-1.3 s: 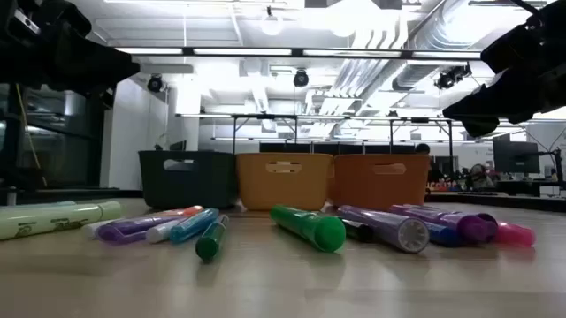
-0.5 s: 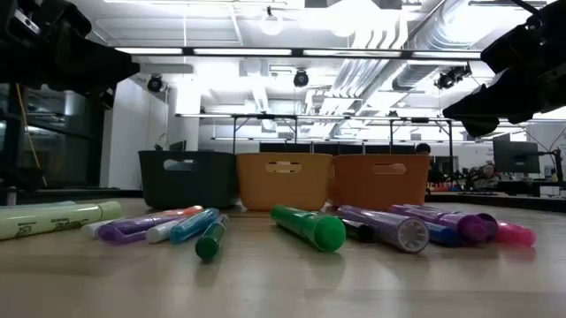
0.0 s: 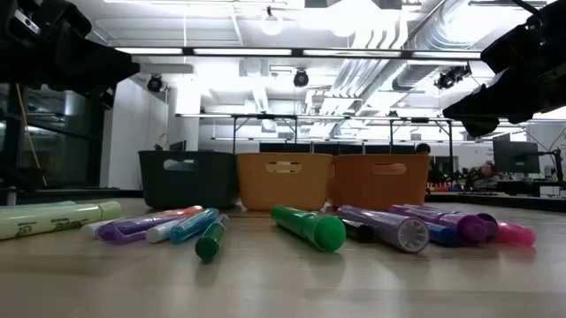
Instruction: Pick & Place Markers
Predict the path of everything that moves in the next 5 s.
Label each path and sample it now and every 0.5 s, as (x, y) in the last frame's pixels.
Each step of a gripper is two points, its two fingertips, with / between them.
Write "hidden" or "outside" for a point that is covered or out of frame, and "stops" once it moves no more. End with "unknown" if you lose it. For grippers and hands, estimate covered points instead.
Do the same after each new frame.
robot's right gripper: (449, 110)/(446, 112) (449, 110)/(446, 112) (449, 110)/(446, 112) (449, 110)/(446, 112) (449, 110)/(446, 112) (449, 110)/(446, 112) (452, 116)/(451, 121) (470, 131)/(472, 135) (459, 155)/(463, 157) (461, 196)/(484, 201) (450, 215)/(479, 218)

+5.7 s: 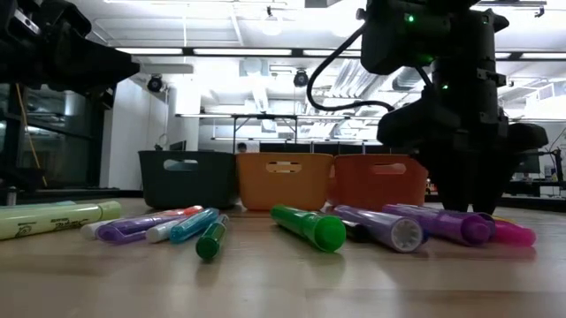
yellow highlighter: (481, 218) (483, 218) (485, 218) (486, 218) (480, 209) (431, 158) (393, 132) (365, 126) (390, 165) hidden hidden
lavender marker with white end: (379, 227) (373, 227) (369, 227) (365, 227) stops
black marker: (341, 226) (336, 226) (333, 226) stops
robot's right gripper: (466, 238)/(489, 235) (468, 242)/(494, 240) (474, 242)/(485, 241) (477, 241)/(483, 240) (463, 215)/(468, 215) (420, 165)/(425, 167) (362, 119)/(366, 121) (356, 129)/(360, 130) (376, 167)/(380, 168) (371, 183)/(377, 184) (367, 182)/(380, 185)

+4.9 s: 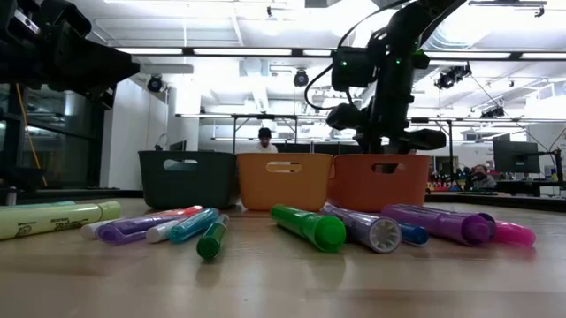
pink highlighter: (495, 230) (495, 230) (495, 230) (495, 230) (495, 230) (495, 230) (495, 230) (498, 230) (501, 230) (504, 230) (508, 231)
robot's right gripper: (368, 182)/(379, 185) (359, 161)/(374, 167) (399, 134)/(418, 141) (418, 164)/(441, 169) (398, 203)/(421, 207) (393, 214)/(416, 216) (401, 226)/(426, 229) (417, 233)/(437, 234) (427, 237)/(434, 237) (424, 222)/(430, 223) (418, 189)/(418, 189)

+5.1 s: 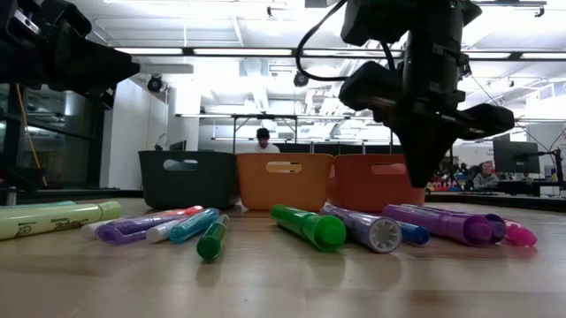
coral orange highlighter: (483, 223) (483, 223) (483, 223) (488, 223) (488, 223) (488, 223) (485, 223) (486, 223) (459, 186) (416, 148) (374, 127)
pink highlighter: (508, 231) (508, 231) (508, 231) (515, 231) (517, 231) (517, 231) (558, 233) (564, 233) stops
robot's right gripper: (418, 187)/(418, 187) (440, 186)/(443, 186) (446, 192)/(492, 197) (441, 215)/(499, 220) (447, 230)/(507, 233) (463, 238)/(500, 239) (476, 239)/(488, 239) (480, 236)/(486, 236) (461, 195)/(466, 195) (404, 136)/(408, 138) (365, 125)/(368, 127)

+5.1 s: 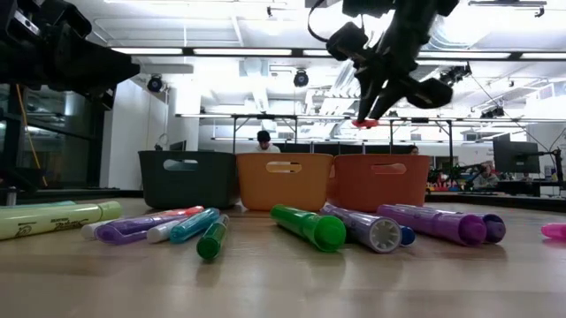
coral orange highlighter: (365, 123) (383, 153) hidden hidden hidden hidden hidden hidden hidden hidden hidden
robot's right gripper: (359, 124)/(362, 126) (380, 158)/(384, 159) (381, 183)/(387, 183) (377, 182)/(387, 183) (365, 161)/(382, 165) (415, 117)/(424, 124) (512, 101)/(503, 112) outside outside outside outside

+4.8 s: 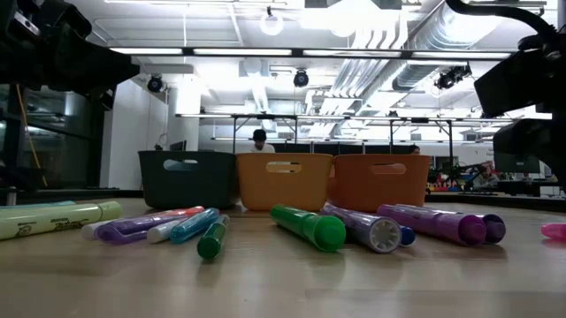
pink highlighter: (564, 233) (564, 233) (564, 232) (564, 232) (553, 214) (493, 165) (407, 133) (378, 147) hidden hidden hidden
robot's right gripper: outside outside outside outside outside (465, 159)/(463, 160) (372, 122)/(373, 124) (365, 151)/(368, 152) (356, 179)/(361, 181) (354, 178)/(363, 182) (346, 158)/(359, 164)

